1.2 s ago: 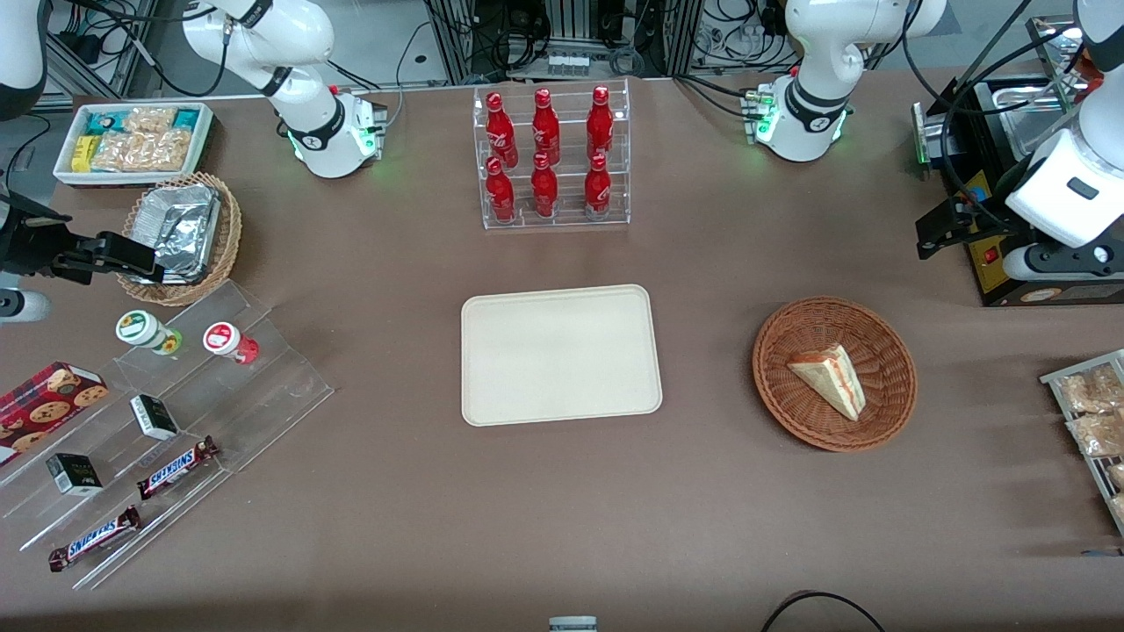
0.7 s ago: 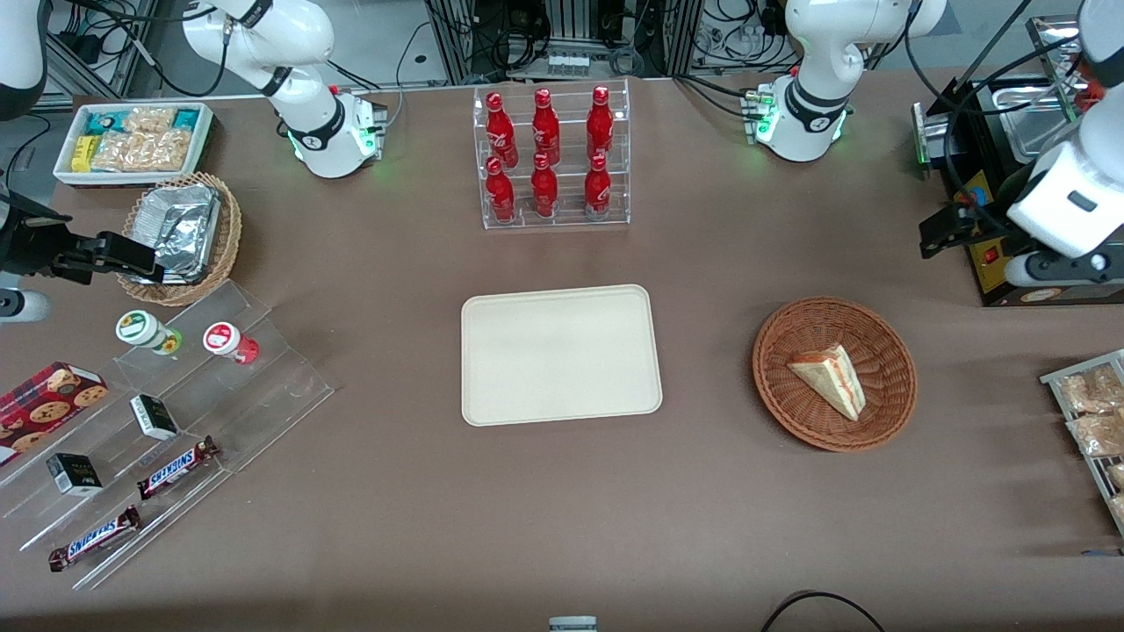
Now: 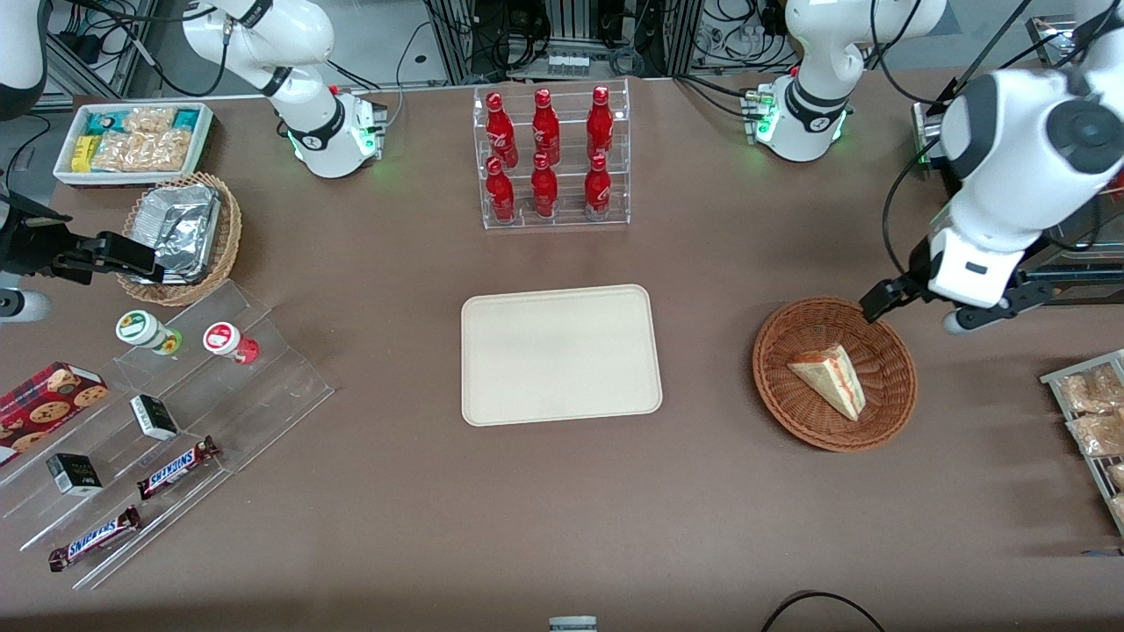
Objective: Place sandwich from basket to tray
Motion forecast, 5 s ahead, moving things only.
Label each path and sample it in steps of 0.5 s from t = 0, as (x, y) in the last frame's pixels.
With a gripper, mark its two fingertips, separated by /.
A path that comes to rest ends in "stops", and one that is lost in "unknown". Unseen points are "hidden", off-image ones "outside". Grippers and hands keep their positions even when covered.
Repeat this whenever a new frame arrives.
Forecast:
triangular sandwich: (832, 377) (832, 377) (832, 381) (832, 381) (832, 381) (829, 373) (784, 347) (672, 328) (608, 338) (571, 347) (564, 349)
gripper: (869, 318)/(920, 298) (842, 348)/(882, 323) (825, 367)/(862, 342) (818, 375)/(853, 350) (813, 380)/(843, 359) (820, 367)/(833, 358) (784, 329)/(793, 325) (659, 298)/(669, 297) (588, 308)/(598, 308) (563, 316)/(572, 316) (561, 323)/(570, 323)

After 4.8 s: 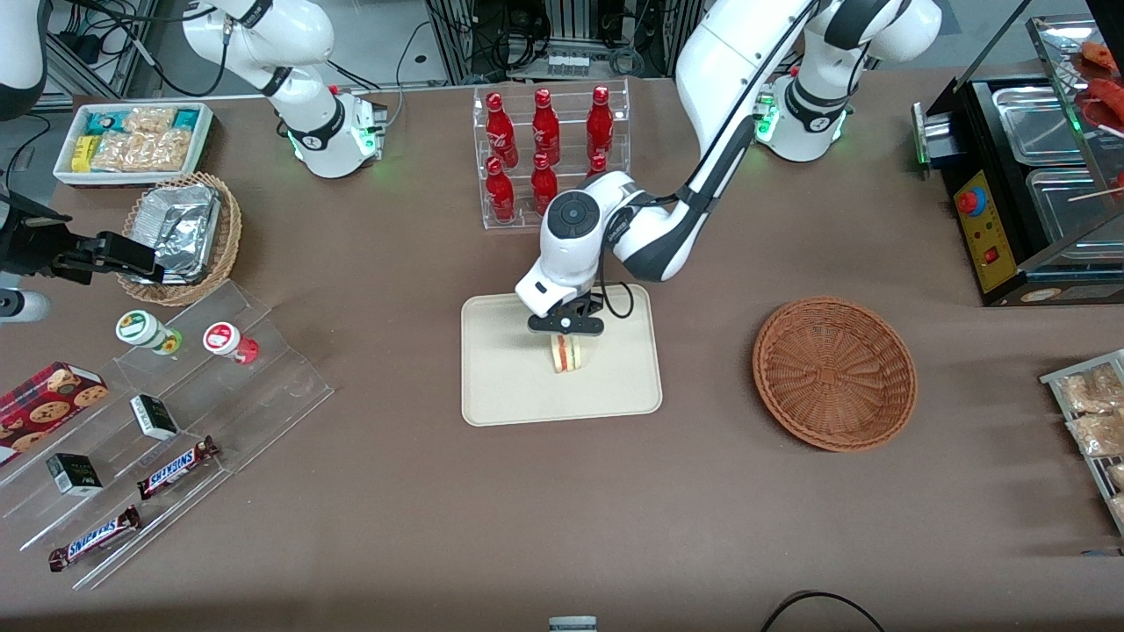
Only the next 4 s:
gripper: (560, 320)/(569, 320) (560, 325)/(569, 325) (547, 327)/(578, 328) (575, 321)/(626, 317) (693, 294)/(753, 283) (830, 251)/(897, 250) (903, 239)/(971, 238) (905, 247)/(974, 246) unknown

